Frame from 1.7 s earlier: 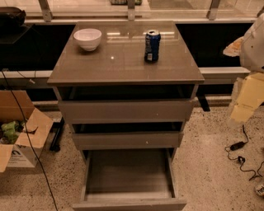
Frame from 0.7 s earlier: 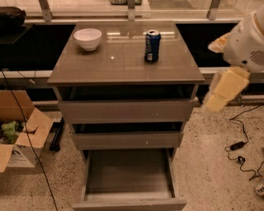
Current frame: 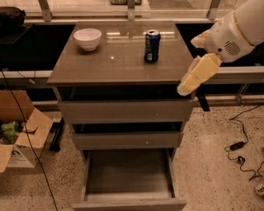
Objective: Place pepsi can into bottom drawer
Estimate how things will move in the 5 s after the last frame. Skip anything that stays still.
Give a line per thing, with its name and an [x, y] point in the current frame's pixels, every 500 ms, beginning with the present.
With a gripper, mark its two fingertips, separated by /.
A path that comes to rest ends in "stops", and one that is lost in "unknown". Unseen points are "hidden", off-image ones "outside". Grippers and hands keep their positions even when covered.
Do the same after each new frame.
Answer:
robot gripper: [181, 92]/[192, 42] [176, 80]/[186, 39] [171, 75]/[182, 37] [166, 74]/[179, 37] [162, 74]/[176, 36] [158, 69]/[172, 34] [154, 63]/[168, 32] [150, 59]/[164, 30] [147, 56]/[159, 32] [143, 53]/[153, 38] [143, 52]/[151, 39]

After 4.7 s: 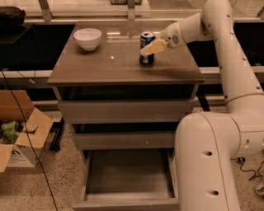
blue Pepsi can: [147, 48] [148, 48] [148, 47] [154, 43] [170, 28] [179, 16] [172, 25] [162, 42] [151, 68] [140, 103] [134, 127]
robot gripper: [142, 52]/[151, 40] [143, 52]/[151, 38] [144, 51]/[151, 37] [151, 47]/[157, 31] [165, 32]/[172, 17] [173, 19]/[181, 8] [166, 33]/[173, 17] [155, 50]/[166, 33] [144, 75]/[156, 58] [133, 109]/[143, 95] [127, 132]/[137, 120]

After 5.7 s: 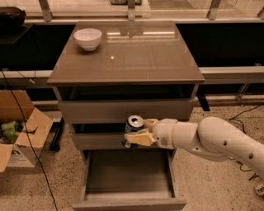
blue Pepsi can: [133, 132] [136, 144] [141, 156] [141, 161] [138, 163] [131, 167] [123, 172] [124, 173] [125, 173] [126, 174] [128, 176]
robot gripper: [126, 137]/[135, 124] [129, 148]/[138, 136] [134, 160]/[142, 149] [135, 165]/[143, 155] [131, 166]/[140, 157] [124, 170]/[133, 161] [118, 175]/[126, 166] [119, 175]/[127, 167] [120, 176]/[128, 168] [120, 177]/[128, 169] [121, 179]/[130, 169]

